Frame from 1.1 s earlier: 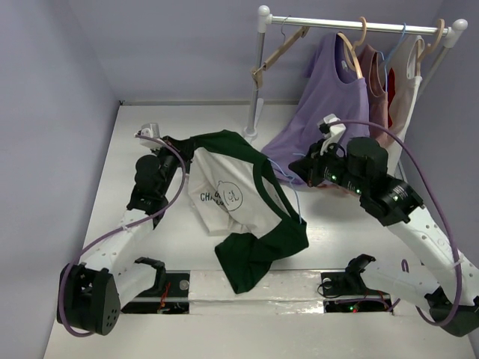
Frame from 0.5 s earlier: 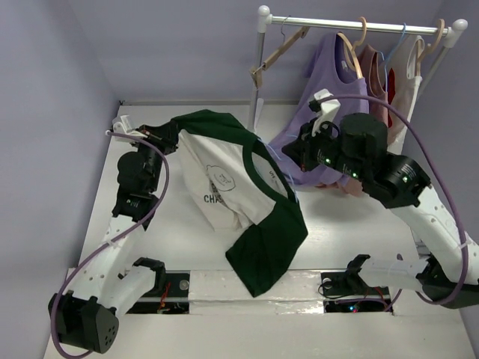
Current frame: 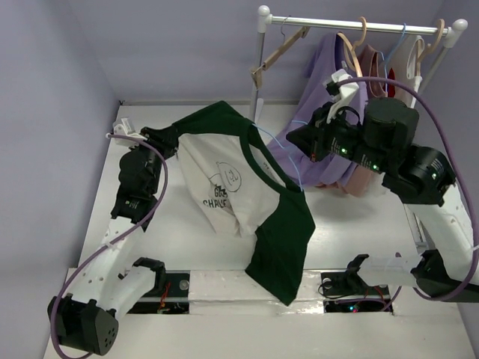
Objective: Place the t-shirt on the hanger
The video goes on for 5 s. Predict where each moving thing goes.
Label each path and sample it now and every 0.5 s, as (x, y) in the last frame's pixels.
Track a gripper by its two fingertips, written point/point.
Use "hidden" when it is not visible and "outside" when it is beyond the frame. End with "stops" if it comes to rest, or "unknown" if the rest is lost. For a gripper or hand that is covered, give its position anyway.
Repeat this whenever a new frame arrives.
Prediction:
green and white t-shirt: (245, 191) (254, 214) (254, 213) (252, 210) (247, 205) (245, 203) (246, 206) (261, 189) (282, 160) (290, 136) (290, 133)
blue wire hanger: (274, 153) (257, 167) (254, 164) (248, 162) (241, 164) (239, 160) (245, 161) (272, 140) (305, 103) (317, 71) (316, 69)
robot's left gripper: (169, 127)/(172, 125) (225, 141)/(234, 139) (241, 139)/(247, 135) (247, 134)/(247, 134) (239, 141)/(239, 141) (237, 134)/(237, 134) (241, 135)/(240, 133) (213, 139)/(217, 135) (198, 161)/(207, 164) (194, 168)/(208, 172) (194, 169)/(209, 172)
robot's right gripper: (289, 131)/(289, 131) (256, 140)/(256, 140) (253, 136)/(253, 136) (247, 136)/(247, 136) (248, 164)/(267, 150) (253, 193)/(273, 178) (261, 194)/(262, 194) (286, 180)/(286, 180) (319, 125)/(320, 125) (331, 95)/(331, 95) (326, 92)/(327, 92)

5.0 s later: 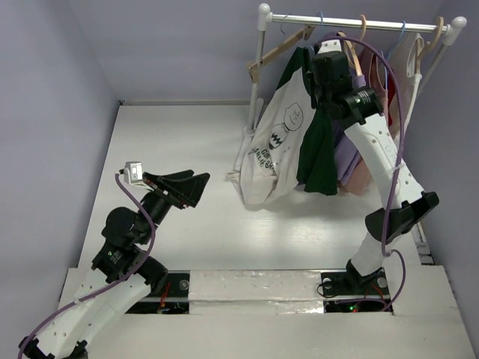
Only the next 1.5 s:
robot's left gripper: (193, 169)/(209, 172) (189, 170)/(207, 170) (141, 155)/(163, 152) unknown
robot's right gripper: (325, 93)/(326, 93) (327, 88)/(361, 91) (381, 150)/(407, 141) unknown

